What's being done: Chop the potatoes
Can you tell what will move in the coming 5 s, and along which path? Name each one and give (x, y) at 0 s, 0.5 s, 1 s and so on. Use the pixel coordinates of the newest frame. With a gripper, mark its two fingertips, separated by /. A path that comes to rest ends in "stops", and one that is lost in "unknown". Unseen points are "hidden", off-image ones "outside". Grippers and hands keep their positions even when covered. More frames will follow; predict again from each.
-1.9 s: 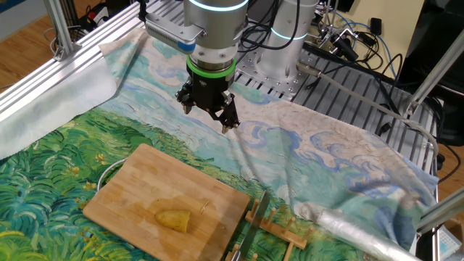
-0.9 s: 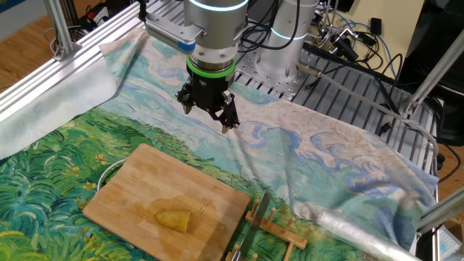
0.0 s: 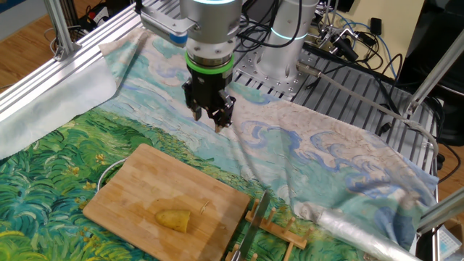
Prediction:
gripper: (219, 129)/(199, 117) (212, 128)/(209, 126) (214, 142)/(214, 142) (215, 165)/(215, 165) (216, 185)/(216, 185) (216, 186)/(216, 186) (217, 186)/(217, 186) (217, 186)/(217, 186) (217, 186)/(217, 186) (217, 186)/(217, 186) (220, 199)/(220, 199)

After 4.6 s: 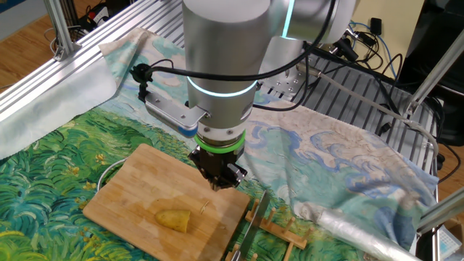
gripper: (217, 187)/(217, 187) (221, 201)/(221, 201) (227, 209)/(227, 209) (229, 213)/(227, 211) (238, 223)/(224, 212) (245, 227)/(231, 216) (249, 231)/(235, 220) (256, 236)/(242, 225) (255, 242)/(241, 231) (251, 244)/(244, 238) (251, 247)/(244, 241)

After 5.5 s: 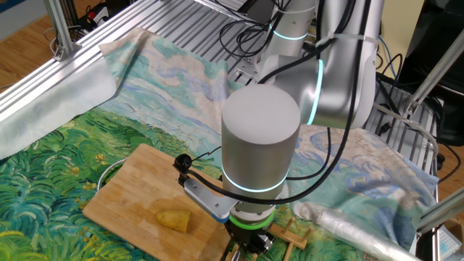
knife with steel handle: (248, 233) (248, 233) (246, 233) (246, 233) (248, 231) (245, 225) (238, 218) (222, 213) (203, 213) (192, 215) (176, 220)
gripper: (251, 250)/(244, 244) (251, 250)/(244, 245) (248, 247)/(247, 247) (248, 246)/(247, 246) (249, 242)/(249, 242) (250, 231)/(249, 230) (245, 217)/(244, 217) (230, 211)/(230, 210) (210, 211)/(209, 211) (195, 218)/(194, 217) (183, 221)/(182, 220)

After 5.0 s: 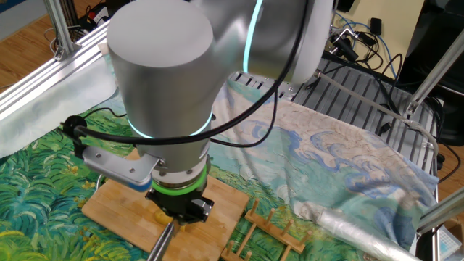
knife with steel handle: (176, 220) (185, 226) (188, 229) (190, 231) (191, 233) (190, 233) (191, 233) stops
gripper: (183, 221)/(182, 220) (190, 230)/(189, 230) (195, 237)/(194, 237) (193, 238)/(192, 238) (193, 240)/(193, 239) (193, 237)/(192, 237) (194, 239)/(194, 239) stops

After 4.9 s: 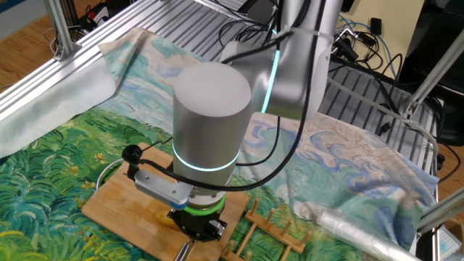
gripper: (197, 239)/(197, 239) (198, 239)/(197, 238) (198, 240)/(198, 239) (200, 239)/(200, 238) (201, 237)/(201, 237) (201, 239)/(201, 239) (202, 240)/(201, 239) (205, 241)/(198, 237) stops

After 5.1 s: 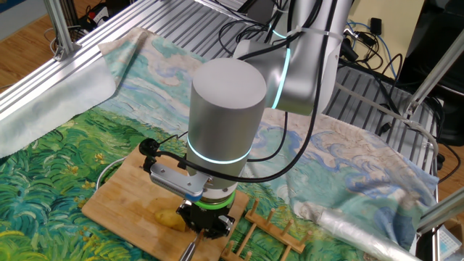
knife with steel handle: (202, 231) (202, 231) (202, 231) (201, 231) (201, 232) (199, 232) (193, 230) (181, 229) (171, 228) stops
gripper: (208, 238)/(200, 235) (206, 238)/(202, 236) (206, 238)/(202, 236) (206, 238)/(202, 236) (206, 238)/(202, 236) (198, 236)/(197, 235) (196, 235)/(195, 235) (185, 231)/(185, 231) (175, 232)/(174, 232) stops

